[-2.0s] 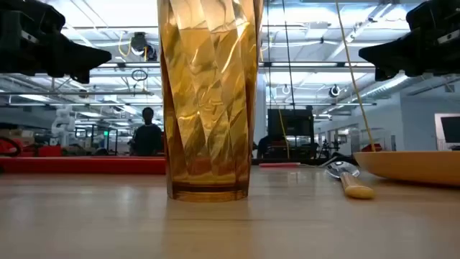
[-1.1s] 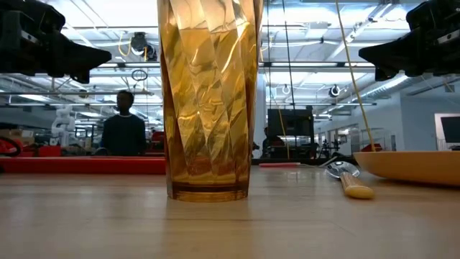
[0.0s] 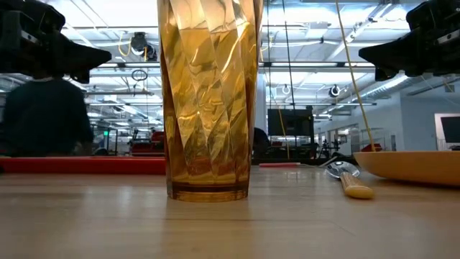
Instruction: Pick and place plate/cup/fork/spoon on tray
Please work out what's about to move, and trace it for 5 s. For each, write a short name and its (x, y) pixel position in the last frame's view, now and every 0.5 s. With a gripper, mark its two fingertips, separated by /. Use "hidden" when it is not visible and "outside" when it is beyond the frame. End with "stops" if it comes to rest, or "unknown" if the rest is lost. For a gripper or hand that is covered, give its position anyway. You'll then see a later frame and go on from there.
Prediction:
robot's left gripper: (110, 55)/(109, 54) (112, 60)/(111, 59) (114, 59)/(113, 58) (110, 12)/(109, 11) outside outside outside outside outside outside outside
robot's right gripper: (361, 54)/(361, 54) (361, 54)/(361, 54) (361, 54)/(361, 54) (361, 54)/(361, 54) (361, 54)/(361, 54) (361, 54)/(361, 54) (361, 54)/(361, 54) (362, 26)/(362, 26) outside outside outside

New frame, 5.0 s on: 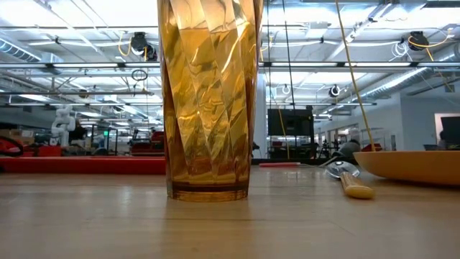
amber faceted cup: (210, 95) (210, 95) (210, 95) (210, 95) (210, 95) (206, 78) (202, 56) (198, 35) (199, 30) (183, 47) (159, 65)
robot's left gripper: outside outside outside outside (191, 30)/(164, 11) (187, 24)/(179, 19) outside outside outside (189, 25)/(189, 24) (170, 44)/(171, 44)

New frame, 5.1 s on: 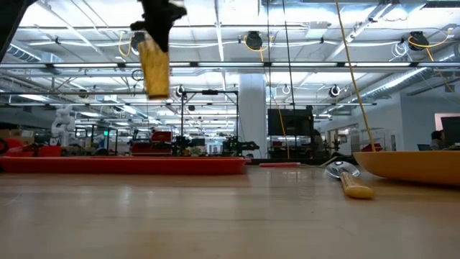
amber faceted cup: (155, 68) (106, 97) (106, 121) (106, 128) (107, 133) (114, 134) stops
robot's left gripper: (164, 53)/(164, 53) (122, 83)/(122, 83) (120, 107)/(120, 107) (121, 114)/(121, 114) (124, 115)/(125, 115) (123, 114)/(128, 115) (123, 113)/(130, 114) (114, 98)/(128, 99) (116, 75)/(129, 73) (130, 64)/(140, 59) (141, 54)/(151, 48)
robot's right gripper: outside outside outside outside outside outside outside (336, 13)/(339, 20) (372, 45)/(377, 52) (397, 90)/(392, 103) (380, 126)/(371, 132)

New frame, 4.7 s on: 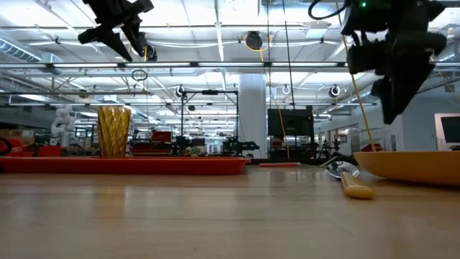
orange plate: (430, 167) (430, 167) (430, 167) (425, 167) (411, 159) (372, 112) (270, 52) (200, 9) (179, 10) (170, 33) (167, 61)
robot's left gripper: (133, 61)/(142, 56) (148, 49)/(157, 42) (149, 47)/(158, 40) (149, 47)/(157, 40) (149, 47)/(157, 40) (149, 47)/(157, 40) (157, 41)/(164, 32) (161, 5)/outside outside outside outside
robot's right gripper: (394, 112)/(386, 122) (381, 134)/(373, 139) (379, 153)/(370, 155) (385, 164)/(380, 165) (381, 155)/(381, 155) (351, 105)/(351, 105) (293, 62)/(293, 62) (240, 59)/(240, 59) (210, 54)/(210, 54) (211, 71)/(211, 71) (200, 78)/(200, 78)

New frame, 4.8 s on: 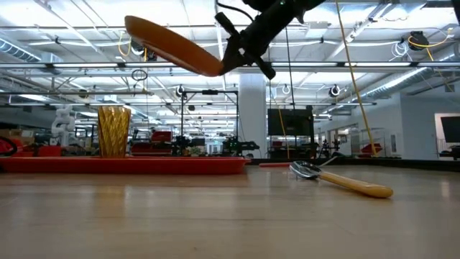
orange plate: (173, 47) (157, 82) (141, 117) (139, 132) (139, 139) (140, 147) (134, 157) stops
robot's right gripper: (218, 73)/(218, 73) (191, 100)/(191, 100) (196, 128)/(196, 128) (194, 140)/(194, 140) (194, 144)/(194, 144) (193, 150)/(194, 151) (188, 146)/(194, 151) (203, 123)/(212, 129) (247, 110)/(255, 112) (269, 110)/(272, 112) (290, 141)/(288, 141)

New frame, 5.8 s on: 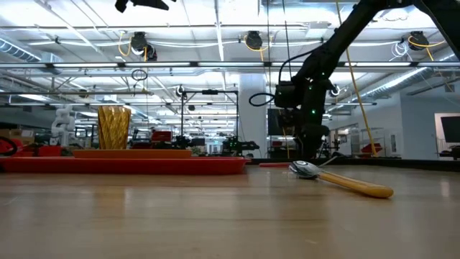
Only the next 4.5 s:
fork with red handle: (297, 164) (297, 164) (297, 164) (300, 159) (281, 128) (254, 94) (241, 76) (241, 74) (243, 76) (245, 77)
robot's left gripper: (170, 8)/outside (167, 13)/(174, 6) (166, 14)/(173, 7) (166, 14)/(174, 7) (162, 32)/(170, 22) (163, 34)/(177, 12) (178, 60)/(197, 36) (204, 66)/(218, 47) (213, 64)/(222, 53) (217, 60)/(219, 57)
robot's right gripper: (303, 167)/(300, 166) (308, 173)/(305, 172) (309, 172)/(308, 172) (306, 160)/(306, 160) (290, 132)/(290, 132) (259, 98)/(259, 98) (245, 79)/(245, 79) (246, 79)/(246, 79) (248, 81)/(248, 81) (249, 82)/(249, 82)

